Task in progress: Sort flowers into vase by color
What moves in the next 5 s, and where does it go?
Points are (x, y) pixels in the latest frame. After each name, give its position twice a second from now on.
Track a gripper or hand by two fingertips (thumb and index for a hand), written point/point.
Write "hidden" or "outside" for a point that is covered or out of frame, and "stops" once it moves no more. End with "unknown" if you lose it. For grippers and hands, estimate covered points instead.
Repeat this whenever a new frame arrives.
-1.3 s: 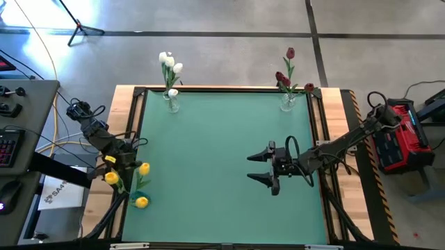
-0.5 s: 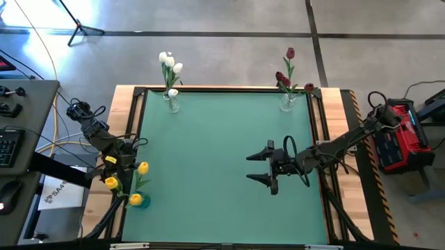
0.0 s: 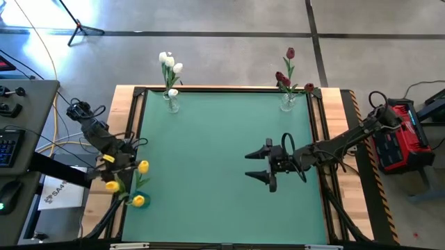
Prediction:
yellow tulip: (120, 189) (123, 187) (125, 185) (128, 183) (125, 181) (123, 179) stops
robot's left gripper: (126, 193)/(118, 195) (132, 190)/(124, 193) (134, 189)/(123, 193) (136, 188)/(122, 194) (134, 188)/(120, 193) (120, 175)/(103, 181) (138, 139)/(128, 151) (147, 115)/(145, 126) (141, 103)/(143, 113) (145, 108)/(145, 109) (153, 112)/(154, 113)
robot's right gripper: (246, 172)/(245, 158) (245, 178)/(244, 163) (243, 171)/(243, 157) (241, 164)/(242, 151) (234, 165)/(238, 154) (229, 167)/(231, 157) (229, 152)/(234, 142) (244, 141)/(246, 133) (282, 114)/(282, 113) (291, 110)/(291, 110) (275, 115)/(275, 115)

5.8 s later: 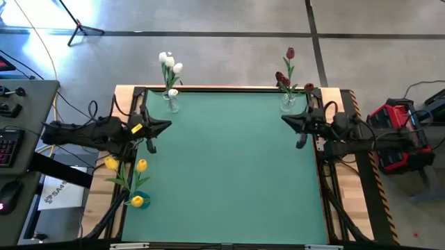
robot's left gripper: (172, 123)/(172, 123) (170, 128)/(170, 128) (169, 130)/(169, 130) (171, 131)/(171, 131) (174, 134)/(174, 134) stops
robot's right gripper: (281, 116)/(281, 116) (277, 128)/(277, 128) (282, 129)/(282, 129) (284, 131)/(284, 131) (281, 134)/(281, 134) stops

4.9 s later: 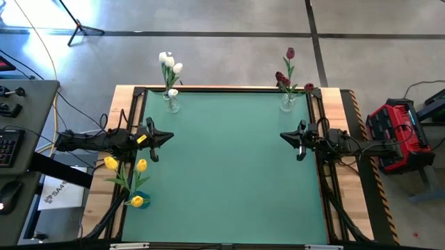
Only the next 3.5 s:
human hand: outside outside outside (0, 200)/(15, 190) (0, 198)/(11, 187) (0, 195)/(7, 182) stops

